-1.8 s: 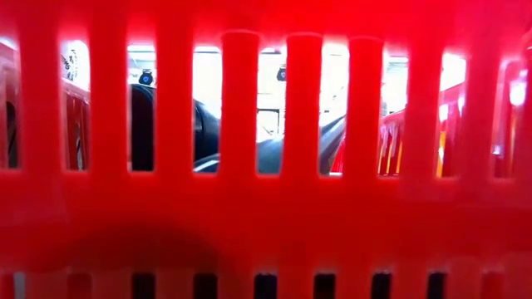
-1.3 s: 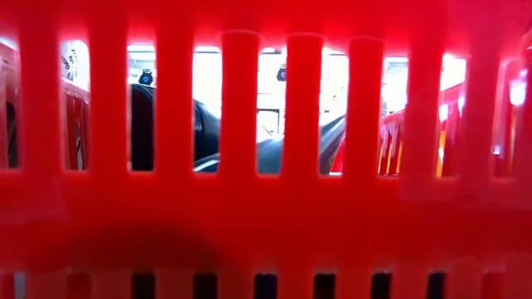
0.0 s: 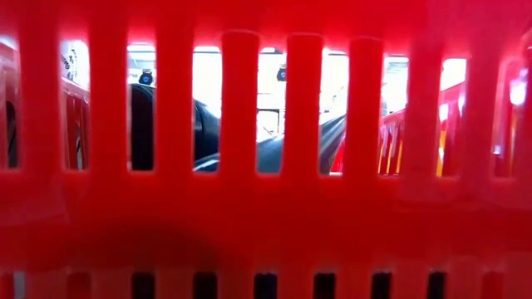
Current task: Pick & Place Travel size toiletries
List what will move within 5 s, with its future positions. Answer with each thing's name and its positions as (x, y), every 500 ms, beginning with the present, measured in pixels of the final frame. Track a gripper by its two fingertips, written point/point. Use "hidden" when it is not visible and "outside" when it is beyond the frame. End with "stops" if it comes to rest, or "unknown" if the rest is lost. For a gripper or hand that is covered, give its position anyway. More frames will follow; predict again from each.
right gripper: outside outside outside outside outside outside (388, 105)/(401, 80) (387, 106)/(406, 110) outside outside outside

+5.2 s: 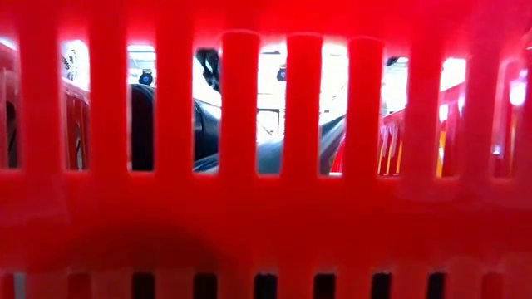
left gripper: (223, 100)/(243, 100) (223, 123)/(246, 123) (223, 135)/(247, 135) (223, 145)/(248, 145) (223, 149)/(248, 149) (228, 147)/(250, 147) (230, 143)/(250, 143) (227, 143)/(248, 143) (226, 149)/(248, 149) (226, 147)/(247, 147) (223, 136)/(245, 136)

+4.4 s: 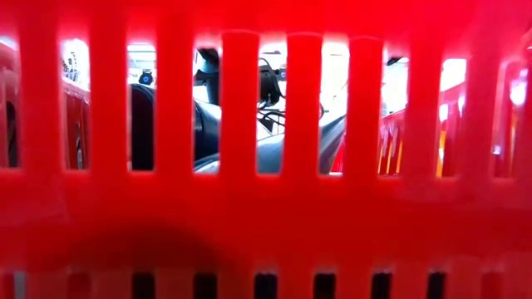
white and blue toiletry item: hidden hidden hidden hidden hidden (237, 71) (213, 61) hidden hidden hidden hidden
left gripper: (226, 149)/(248, 149) (224, 138)/(245, 138) (221, 127)/(243, 127) (221, 112)/(245, 110) (226, 92)/(254, 85) (219, 73)/(248, 65) (199, 60)/(226, 54) outside outside outside outside

